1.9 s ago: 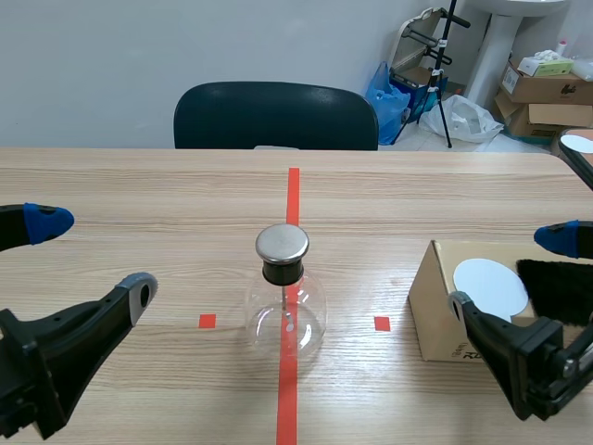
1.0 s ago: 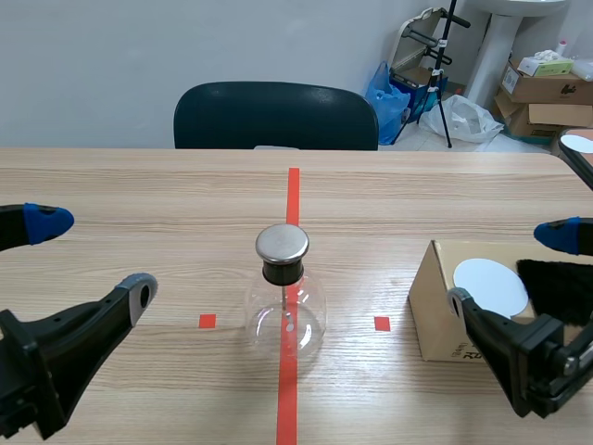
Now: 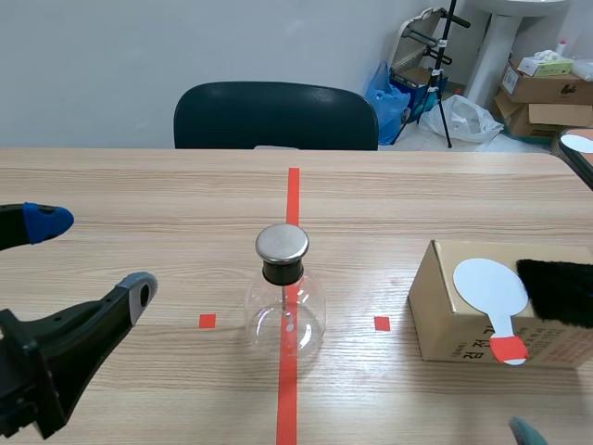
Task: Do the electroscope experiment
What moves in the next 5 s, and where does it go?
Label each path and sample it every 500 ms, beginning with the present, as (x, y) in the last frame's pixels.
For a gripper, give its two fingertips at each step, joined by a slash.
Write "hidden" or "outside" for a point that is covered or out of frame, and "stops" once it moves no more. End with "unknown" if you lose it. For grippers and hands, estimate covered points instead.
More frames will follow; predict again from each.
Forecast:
robot's right gripper: (522, 426)/outside outside (528, 397)/outside (497, 364)/(563, 301) (477, 366)/(533, 302) (477, 366)/(532, 302) (486, 358)/(520, 318) (504, 346)/(509, 341) stops

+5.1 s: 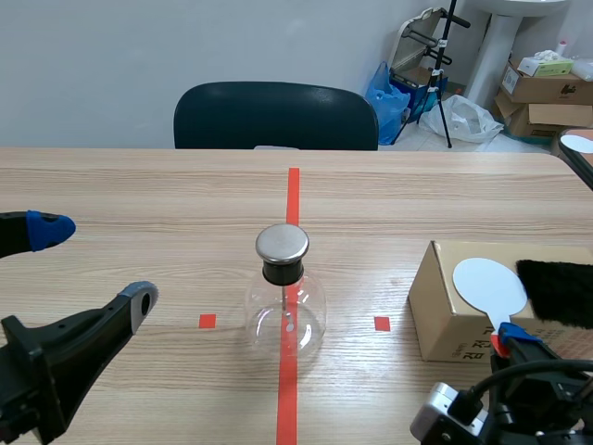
white plastic paddle with red-taped handle: (493, 301) (493, 301) (493, 301) (493, 301) (493, 301) (493, 300) (488, 275) (466, 229) (436, 217) (416, 224) (396, 231)
robot's left gripper: (80, 230)/(152, 283) (81, 233)/(152, 287) (81, 234)/(152, 288) (81, 234)/(152, 288) (81, 234)/(152, 288) (81, 233)/(152, 287) (81, 233)/(152, 287) (80, 233)/(152, 286) (80, 233)/(152, 287) (99, 257)/(134, 285) (206, 329)/(206, 329)
robot's right gripper: (506, 343)/(506, 342) (506, 343)/(506, 342) (506, 343)/(506, 342) (506, 343)/(506, 342) (506, 343)/(506, 342) (506, 343)/(506, 342) (510, 300)/(511, 299) (472, 280)/(473, 279) (445, 257)/(446, 256) (419, 260)/(420, 259) (408, 268)/(408, 267)

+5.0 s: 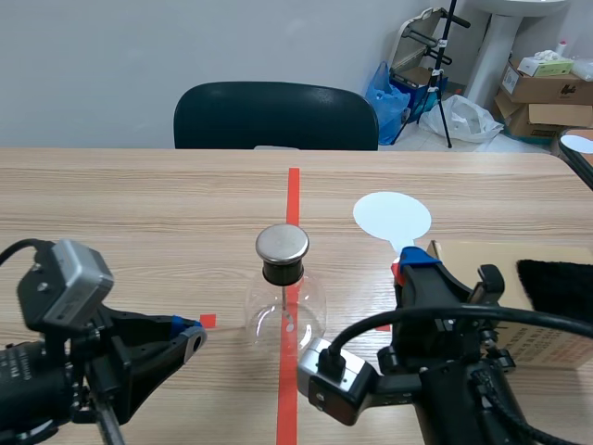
robot's left gripper: (206, 329)/(206, 329) (219, 310)/(219, 310) (234, 317)/(234, 317) stops

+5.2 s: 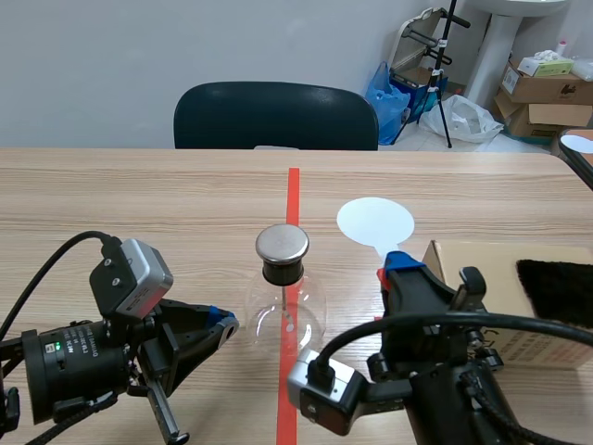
white plastic paddle with red-taped handle: (380, 235) (314, 252) (306, 255) (297, 257) (298, 256) (338, 238) (377, 227) (416, 221) (411, 221) (340, 238) (283, 252)
robot's right gripper: (395, 272)/(395, 271) (337, 284)/(337, 283) (316, 293)/(316, 291) (315, 293)/(316, 292) (315, 293)/(316, 292) (344, 281)/(344, 280) (401, 262)/(402, 261) (427, 258)/(427, 257) (422, 258)/(423, 257) (336, 274)/(336, 273) (309, 285)/(310, 284)

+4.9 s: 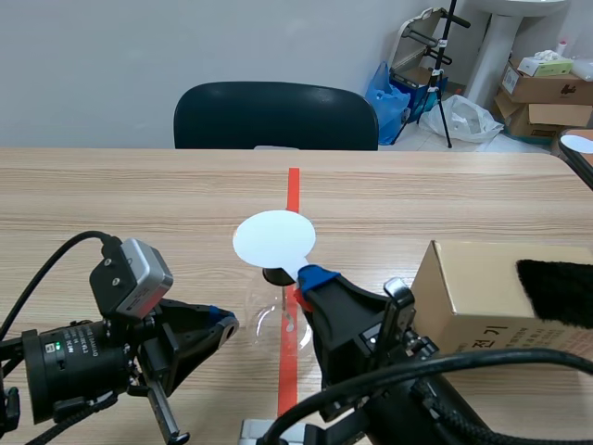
white plastic paddle with red-taped handle: (283, 252) (283, 253) (283, 253) (306, 243) (403, 222) (438, 221) stops
robot's right gripper: (310, 285)/(310, 284) (309, 285)/(310, 284) (309, 285)/(310, 284) (329, 277)/(329, 275) (415, 259)/(415, 258) (447, 259)/(447, 258) stops

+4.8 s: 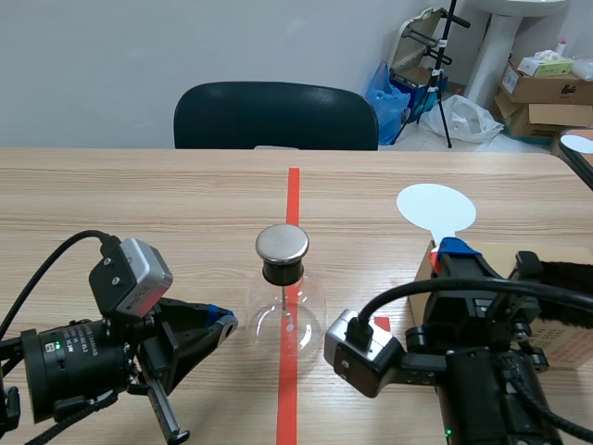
white plastic paddle with red-taped handle: (438, 221) (438, 221) (438, 221) (438, 221) (438, 221) (493, 226) (548, 232) (585, 276) (591, 303) (587, 313) (576, 317)
robot's left gripper: (236, 317)/(236, 317) (236, 317)/(236, 317) (236, 317)/(236, 317) (236, 317)/(236, 317) (236, 317)/(236, 317) (236, 318)/(236, 318) (235, 318)/(235, 318) (185, 334)/(185, 334) (130, 323)/(130, 323) (126, 310)/(131, 333) (121, 280)/(145, 406)
robot's right gripper: (447, 259)/(447, 258) (447, 259)/(447, 258) (447, 259)/(447, 258) (447, 259)/(447, 258) (447, 259)/(447, 258) (482, 265)/(483, 264) (564, 278)/(565, 276) outside outside outside outside

